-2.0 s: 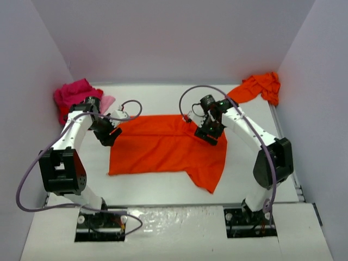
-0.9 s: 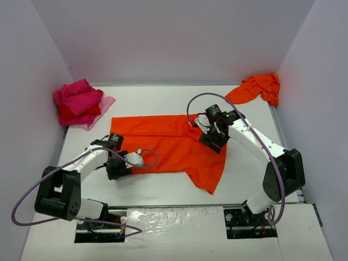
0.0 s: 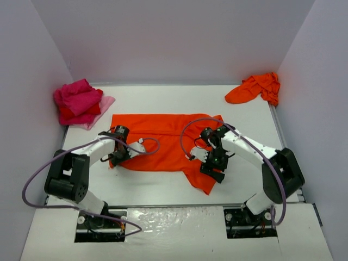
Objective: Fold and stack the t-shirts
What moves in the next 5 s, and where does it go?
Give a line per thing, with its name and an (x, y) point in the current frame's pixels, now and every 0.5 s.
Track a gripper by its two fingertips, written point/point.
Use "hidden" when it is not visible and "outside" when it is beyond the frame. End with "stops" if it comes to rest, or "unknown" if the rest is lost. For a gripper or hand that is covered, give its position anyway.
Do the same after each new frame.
orange t-shirt: (173, 145) (173, 145) (174, 135) (175, 134) (175, 134) (175, 135) (168, 138) (163, 142) (163, 138) (160, 133) (156, 129)
robot's left gripper: (116, 165)/(116, 165) (119, 162)/(119, 162) (121, 157)/(121, 157) (121, 157)/(121, 157) (121, 157)/(121, 157) (121, 157)/(121, 157) (116, 157)/(116, 157) (110, 165)/(110, 165) (114, 142)/(114, 142) (112, 129)/(112, 129) (107, 129)/(107, 129)
robot's right gripper: (217, 183)/(219, 173) (211, 171)/(212, 169) (213, 158)/(216, 152) (213, 160)/(217, 150) (216, 177)/(219, 167) (213, 179)/(215, 171) (216, 167)/(216, 167) (215, 160)/(215, 160) (211, 128)/(211, 128) (203, 120)/(203, 120) (205, 114)/(205, 114)

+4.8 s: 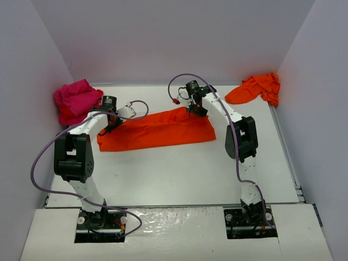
orange t-shirt: (157, 130) (155, 127) (153, 127) (152, 127) (151, 128) (150, 129) (163, 133) (164, 129) (164, 129) (171, 135) (179, 141)
robot's left gripper: (108, 129)/(108, 129) (104, 127)/(104, 127) (98, 118)/(108, 127) (107, 120)/(107, 120) (110, 137)/(110, 137) (112, 148)/(112, 148) (153, 157)/(153, 157) (134, 134)/(134, 134) (116, 147)/(116, 147) (132, 163)/(132, 163) (164, 171)/(164, 171)
robot's right gripper: (204, 115)/(204, 115) (204, 103)/(204, 103) (196, 113)/(204, 100) (192, 112)/(192, 112) (191, 127)/(191, 127) (200, 115)/(200, 115) (203, 109)/(203, 109) (220, 81)/(220, 80) (227, 106)/(227, 106) (225, 105)/(225, 104) (224, 108)/(224, 107)

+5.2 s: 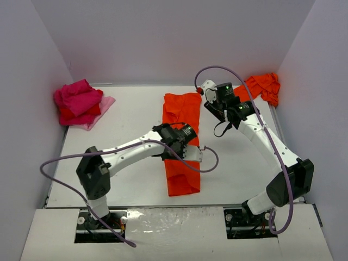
orange t-shirt: (182, 143) (182, 143) (182, 143) (182, 143) (182, 143) (182, 143) (183, 152) (180, 140) (180, 137) stops
robot's left gripper: (164, 155)/(164, 155) (160, 158)/(160, 161) (173, 180)/(169, 192) (177, 184)/(174, 196) (179, 186)/(176, 198) (180, 191)/(180, 191) (181, 191)/(181, 191) (178, 149)/(178, 149) (180, 133)/(179, 139) (175, 123)/(175, 140) (164, 154)/(161, 171)
robot's right gripper: (221, 111)/(227, 105) (228, 114)/(236, 107) (233, 119)/(242, 111) (234, 121)/(243, 114) (233, 123)/(243, 115) (233, 125)/(242, 117) (233, 126)/(242, 118) (231, 125)/(240, 118) (228, 128)/(236, 120) (227, 127)/(235, 120) (230, 124)/(239, 116)

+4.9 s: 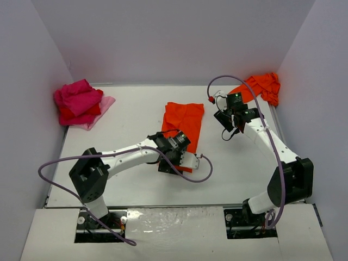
orange t-shirt: (180, 136) (181, 138) (181, 160) (181, 171) (182, 169) (182, 168) (182, 167) (183, 168) (195, 153) (190, 138) (189, 138)
robot's left gripper: (167, 149)/(164, 166) (168, 153)/(166, 165) (170, 181)/(170, 181) (168, 174)/(168, 174) (172, 155)/(172, 155) (180, 144)/(178, 157) (174, 126)/(175, 136) (176, 171)/(175, 175) (193, 160)/(193, 163) (183, 129)/(185, 139) (144, 100)/(154, 112)
robot's right gripper: (229, 124)/(238, 117) (230, 123)/(240, 116) (231, 125)/(240, 118) (231, 126)/(240, 119) (231, 128)/(239, 122) (224, 136)/(232, 129) (245, 113)/(245, 113) (264, 109)/(264, 109) (247, 120)/(248, 119) (242, 110)/(242, 110) (206, 128)/(206, 128)

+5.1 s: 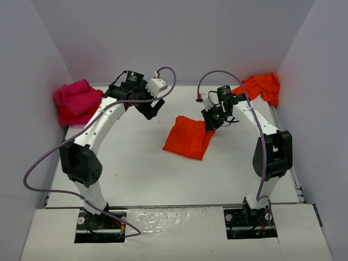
robot's left gripper: (146, 105)/(156, 116) (155, 128)/(162, 135) (159, 125)/(166, 132) (164, 116)/(169, 117) (158, 115)/(161, 113) (160, 113)/(163, 111) (179, 115)/(180, 114) (189, 129)/(189, 126) (189, 127)/(189, 125) (178, 108)/(177, 105) (162, 57)/(158, 60)
robot's right gripper: (206, 130)/(206, 130) (206, 140)/(206, 140) (212, 132)/(212, 132) (206, 124)/(206, 124) (195, 145)/(195, 145) (198, 142)/(198, 142) (208, 115)/(208, 115) (216, 122)/(216, 122) (220, 119)/(220, 119) (222, 116)/(222, 116) (225, 103)/(225, 103)

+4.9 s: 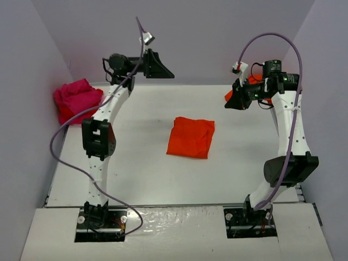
orange t-shirt: (191, 138) (191, 138) (191, 138) (191, 138) (191, 139) (197, 140) (203, 140) (196, 133) (137, 116) (107, 109) (95, 108)
robot's left gripper: (172, 76)/(169, 75) (94, 30)/(113, 35) (129, 116)/(140, 119) (149, 141)/(157, 142) (168, 145)/(175, 145) (179, 152)/(183, 150) (187, 153)/(188, 153) (183, 143)/(183, 143) (123, 102)/(123, 102) (99, 101)/(99, 101) (85, 99)/(85, 99)
robot's right gripper: (224, 106)/(224, 106) (226, 107)/(226, 107) (228, 109)/(229, 108) (232, 113)/(233, 112) (232, 117)/(233, 116) (232, 119)/(233, 118) (230, 121)/(231, 121) (230, 122)/(231, 121) (229, 121)/(230, 120) (228, 123)/(229, 122) (228, 125)/(228, 124)

